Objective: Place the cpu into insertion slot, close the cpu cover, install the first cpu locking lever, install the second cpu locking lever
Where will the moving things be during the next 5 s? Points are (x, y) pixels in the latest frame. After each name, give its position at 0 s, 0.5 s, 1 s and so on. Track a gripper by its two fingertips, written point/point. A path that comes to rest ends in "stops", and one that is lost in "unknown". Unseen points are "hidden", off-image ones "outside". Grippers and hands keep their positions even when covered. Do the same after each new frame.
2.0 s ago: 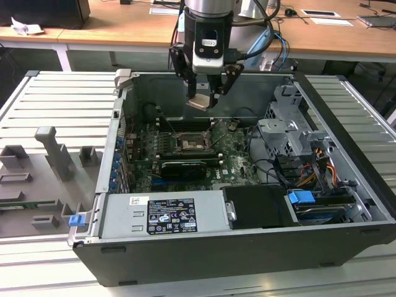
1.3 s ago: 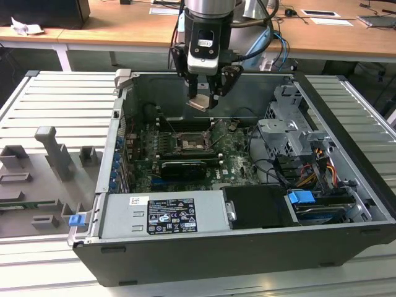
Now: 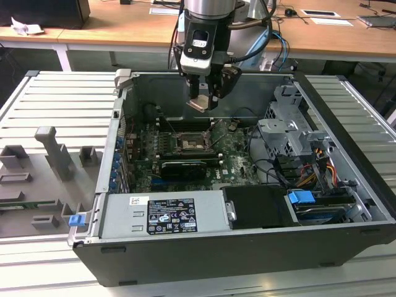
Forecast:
square silver CPU: (200, 103) (200, 104) (201, 104) (201, 104) (201, 105) (201, 105) (201, 106) (201, 107) (200, 108) (200, 110) (200, 111)
gripper: (211, 111)/(195, 101) (211, 111)/(195, 101) (210, 112)/(196, 101) (210, 112)/(196, 102) (210, 113)/(197, 102) (210, 114)/(197, 102) (210, 114)/(198, 103) (209, 115)/(198, 103) (209, 116)/(198, 104) (207, 117)/(198, 105) (206, 118)/(197, 106)

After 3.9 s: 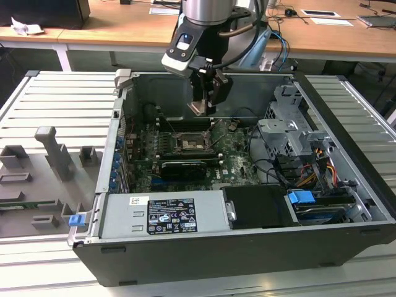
square silver CPU: (200, 108) (200, 109) (200, 111) (200, 113) (199, 114) (199, 117) (198, 121) (197, 124) (196, 127) (195, 130) (195, 133)
gripper: (209, 116)/(198, 104) (208, 117)/(198, 105) (206, 118)/(198, 106) (205, 120)/(197, 107) (203, 124)/(199, 110) (202, 127)/(199, 114) (200, 131)/(196, 117) (199, 134)/(197, 120) (198, 137)/(196, 123) (197, 140)/(194, 127) (196, 143)/(194, 130)

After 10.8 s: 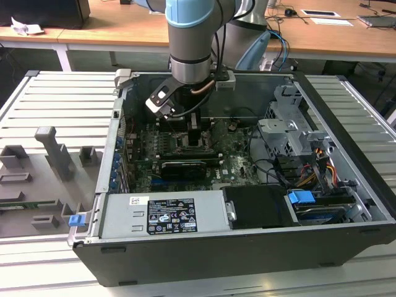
gripper: (193, 148)/(192, 135) (193, 145)/(193, 139) (193, 142)/(193, 142) (193, 141)/(193, 141) (193, 141)/(193, 140) (196, 139)/(196, 139) (196, 137)/(196, 136) stops

